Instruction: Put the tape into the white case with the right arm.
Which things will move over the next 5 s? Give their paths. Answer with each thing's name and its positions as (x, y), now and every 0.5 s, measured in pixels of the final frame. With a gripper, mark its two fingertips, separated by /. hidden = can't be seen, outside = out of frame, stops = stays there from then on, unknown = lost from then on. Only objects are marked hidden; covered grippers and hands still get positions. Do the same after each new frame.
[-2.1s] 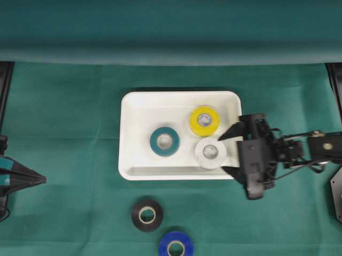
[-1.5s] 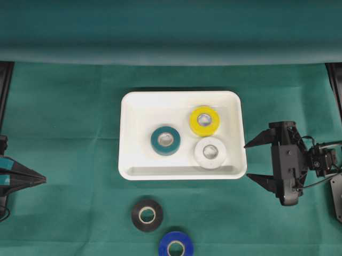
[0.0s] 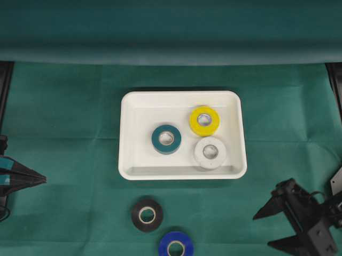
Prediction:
right gripper: (253, 218)/(268, 244) (228, 235)/(244, 252) (209, 248)/(225, 255) (196, 255)/(211, 255) (196, 251)/(205, 255) (196, 255)/(204, 255) (194, 255)/(201, 255) (194, 255)/(201, 255) (196, 255)/(201, 255) (198, 255)/(201, 255) (192, 218)/(194, 223)

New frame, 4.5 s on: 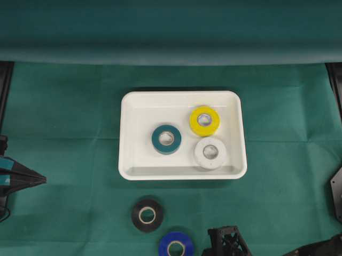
red tape roll: hidden hidden hidden (183, 149) (185, 121) (180, 119) (176, 116) stops
right gripper: (198, 255)/(201, 255) (192, 218)/(193, 222) (186, 180)/(185, 188) (180, 142)/(177, 155) (184, 114)/(180, 126) (180, 111)/(177, 125) (184, 105)/(180, 129) (220, 108)/(216, 134) (252, 120)/(248, 147) (263, 135)/(260, 164) (267, 160)/(270, 189)

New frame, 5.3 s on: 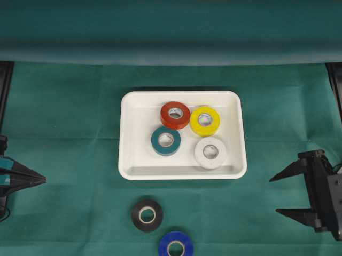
blue tape roll: (176, 247) (176, 247) (176, 247) (176, 247) (176, 247) (176, 247) (175, 247) (173, 247) (170, 242) (159, 193) (150, 143)
right gripper: (269, 181)/(276, 210) (247, 201)/(257, 230) (201, 227)/(211, 255) (175, 239)/(187, 255) (174, 247)/(186, 255) (173, 251)/(184, 255) (172, 253)/(182, 255) (172, 254)/(180, 255) (169, 249)/(175, 255) (157, 199)/(160, 213) (147, 148)/(149, 162)

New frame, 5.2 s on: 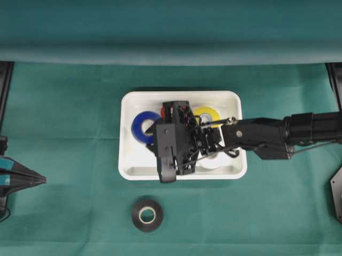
right gripper: (145, 133)/(146, 147) (145, 125)/(147, 145) (145, 117)/(147, 144) (179, 118)/(180, 147) (223, 129)/(223, 157) (263, 138)/(263, 166) (282, 142)/(279, 172) (280, 167)/(283, 197) (279, 178)/(284, 208) (257, 184)/(263, 214) (222, 194)/(230, 224)

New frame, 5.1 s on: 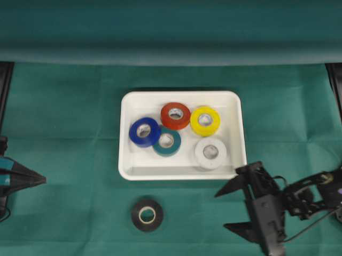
black tape roll: (147, 215) (147, 215) (147, 215) (147, 215) (147, 215) (147, 215) (147, 214) (148, 214) (144, 209) (146, 188) (147, 156)
right gripper: (215, 196)/(223, 226) (178, 209)/(188, 239) (145, 221)/(155, 250) (143, 217)/(151, 246) (143, 218)/(150, 243) (142, 217)/(148, 238) (142, 216)/(146, 233) (142, 215)/(145, 230) (141, 213)/(143, 228) (141, 190)/(143, 205) (142, 159)/(143, 173)

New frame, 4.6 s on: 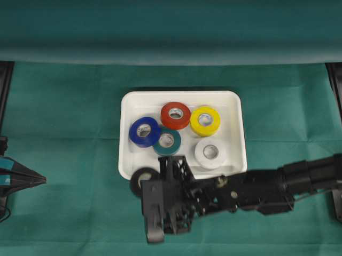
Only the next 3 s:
black tape roll: (146, 183) (147, 149) (143, 151) (144, 157) stops
right gripper: (141, 185)/(143, 199) (142, 152)/(143, 166) (140, 154)/(141, 168) (140, 150)/(141, 177) (160, 143)/(159, 173) (192, 139)/(190, 168) (219, 119)/(212, 146)

